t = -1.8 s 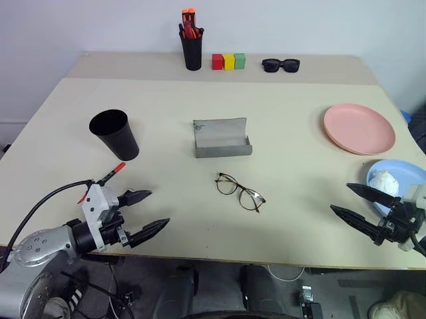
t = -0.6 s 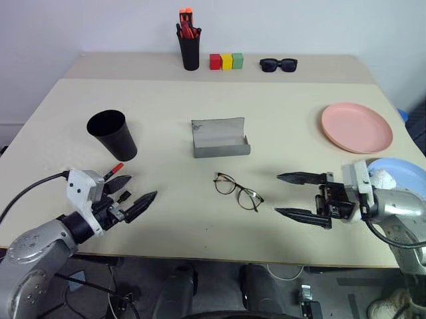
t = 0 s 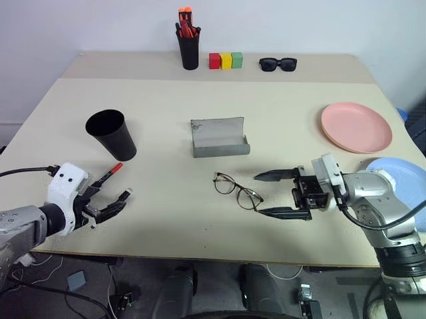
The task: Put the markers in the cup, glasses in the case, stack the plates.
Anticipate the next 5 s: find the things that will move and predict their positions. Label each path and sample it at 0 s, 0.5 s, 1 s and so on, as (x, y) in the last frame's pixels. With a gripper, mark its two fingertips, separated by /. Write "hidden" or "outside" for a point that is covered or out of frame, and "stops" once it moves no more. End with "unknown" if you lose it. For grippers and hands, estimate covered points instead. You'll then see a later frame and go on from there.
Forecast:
white marker with black cap: (111, 207) (111, 207) (110, 207) (128, 192) (131, 152) (115, 100) (94, 97) (91, 104) hidden hidden (118, 134)
left gripper: (100, 189)/(126, 203) (102, 195)/(128, 208) (106, 202)/(120, 208) (130, 188)/(135, 191) (132, 146)/(138, 148) (112, 94)/(119, 95) (91, 93)/(98, 94) (87, 100)/(94, 101) (86, 101)/(99, 103) (85, 101)/(105, 103) (82, 95)/(105, 97)
right gripper: (254, 177)/(256, 211) (251, 180)/(254, 213) (249, 180)/(252, 213) (245, 169)/(245, 200) (239, 156)/(235, 185) (232, 146)/(226, 174) (229, 146)/(222, 174) (228, 146)/(222, 173) (228, 143)/(221, 170) (227, 139)/(219, 167) (226, 138)/(219, 165)

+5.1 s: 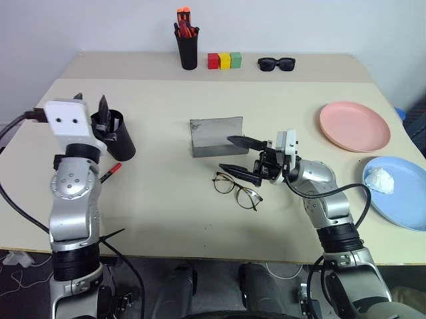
white marker with black cap: (118, 134) (115, 137) (115, 137) (110, 138) (110, 137) (110, 136) (110, 136) (111, 136) (112, 136) (112, 136) (116, 135)
red and black marker: (99, 183) (94, 185) (94, 185) (89, 188) (88, 189) (89, 189) (89, 190) (90, 190) (101, 198) (117, 187) (123, 75)
gray glasses case: (219, 138) (214, 137) stops
tortoiseshell eyeglasses: (238, 191) (233, 189) stops
blue plate: (405, 193) (399, 189) (399, 189) (393, 186) (391, 185) (391, 185) (391, 185) (391, 185) (391, 185) (391, 185) (395, 187)
left gripper: (81, 92)/(104, 94) (79, 148)/(97, 155) (63, 171)/(78, 180) (77, 177)/(90, 185) (87, 175)/(101, 184) (88, 179)/(101, 187) (87, 183)/(101, 192) (92, 181)/(107, 191) (106, 187)/(114, 192) (121, 176)/(128, 180) (120, 70)/(127, 70)
right gripper: (226, 138)/(218, 165) (226, 140)/(218, 167) (225, 146)/(216, 172) (228, 148)/(219, 173) (229, 149)/(221, 173) (231, 148)/(223, 172) (233, 146)/(223, 171) (233, 146)/(224, 171) (236, 149)/(228, 173) (240, 179)/(244, 210) (236, 145)/(234, 173)

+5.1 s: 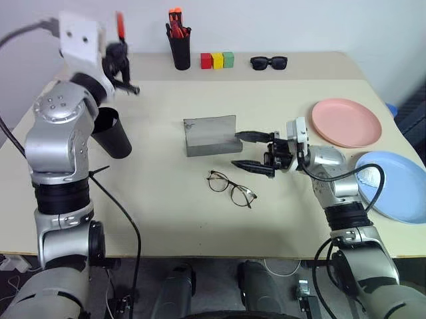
red and black marker: (123, 48) (79, 73) (92, 83) hidden hidden (100, 126) stops
gray glasses case: (212, 136) (212, 136) (212, 136) (212, 136) (212, 136) (212, 136) (212, 136) (215, 137) (216, 150) (212, 152) (208, 150)
left gripper: (118, 44)/(126, 44) (73, 65)/(79, 65) (87, 74)/(93, 74) (91, 92)/(120, 94) (154, 70)/(178, 90) (186, 135)/(193, 156) (196, 140)/(200, 155) (202, 150)/(204, 155) (200, 168)/(202, 173) (196, 169)/(198, 174) (193, 166)/(195, 171)
right gripper: (234, 135)/(231, 161) (238, 120)/(231, 144) (239, 122)/(232, 144) (242, 122)/(234, 145) (262, 123)/(250, 145) (274, 134)/(261, 154) (278, 133)/(262, 153) (279, 131)/(262, 151) (277, 134)/(261, 154) (289, 165)/(278, 187) (320, 175)/(309, 199)

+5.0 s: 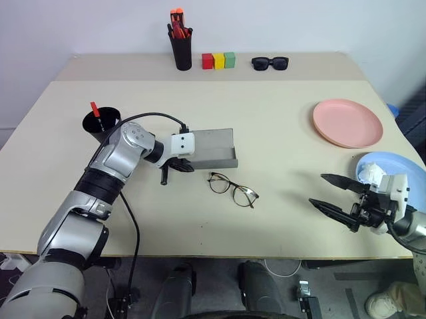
tortoiseshell eyeglasses: (233, 189) (233, 189) (233, 189) (233, 189) (233, 189) (234, 190) (235, 190) (236, 190) (233, 193) (231, 201) (237, 203)
left gripper: (193, 166)/(195, 171) (194, 165)/(196, 170) (195, 166)/(197, 171) (197, 161)/(199, 175) (196, 147)/(197, 165) (195, 154)/(197, 175) (194, 174)/(197, 195) (192, 189)/(196, 209) (187, 183)/(193, 202) (186, 182)/(192, 200) (186, 177)/(193, 195)
right gripper: (320, 175)/(309, 199) (332, 177)/(319, 203) (329, 178)/(315, 204) (329, 186)/(317, 212) (304, 187)/(294, 211) (274, 186)/(266, 209) (256, 181)/(251, 202) (242, 179)/(240, 199) (230, 185)/(229, 199) (228, 193)/(228, 196) (236, 192)/(236, 200)

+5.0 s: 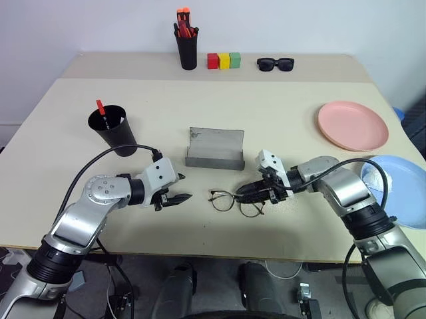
tortoiseshell eyeglasses: (237, 203) (237, 203) (236, 203) (235, 202) (222, 128) (217, 130) (213, 142) (208, 156) (211, 155) stops
left gripper: (186, 177)/(193, 195) (185, 177)/(192, 195) (184, 177)/(192, 195) (184, 177)/(191, 194) (185, 176)/(193, 193) (183, 176)/(193, 193) (180, 175)/(190, 192) (178, 175)/(188, 191) (178, 161)/(189, 177) (167, 121)/(171, 127) (185, 104)/(188, 108)
right gripper: (236, 192)/(236, 200) (236, 186)/(236, 209) (239, 196)/(240, 209) (237, 199)/(237, 205) (227, 130)/(227, 136) (219, 131)/(219, 137) (214, 142)/(213, 148) (210, 147)/(207, 161) (247, 139)/(241, 165) (292, 161)/(278, 186) (303, 173)/(284, 197)

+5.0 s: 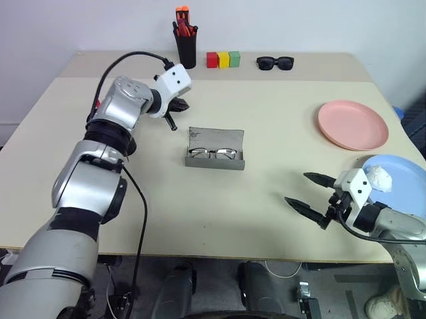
gray glasses case: (215, 149) (219, 151) (220, 156) (220, 161) stops
blue plate: (403, 192) (405, 193) (405, 193) (405, 193) (405, 193) (405, 193) (405, 193) (405, 193) (406, 193) (419, 191) (425, 183)
left gripper: (187, 104)/(190, 107) (199, 122)/(201, 126) (205, 137)/(207, 141) (208, 153)/(210, 157) (272, 128)/(273, 133) (268, 149)/(268, 181) (272, 150)/(270, 183) (271, 146)/(272, 179) stops
right gripper: (303, 173)/(284, 197) (300, 166)/(281, 190) (310, 161)/(288, 183) (335, 158)/(308, 174) (380, 172)/(346, 180) (386, 186)/(353, 191) (392, 183)/(362, 186) (396, 186)/(364, 189) (389, 198)/(358, 199) (392, 188)/(379, 190) (395, 176)/(391, 179)

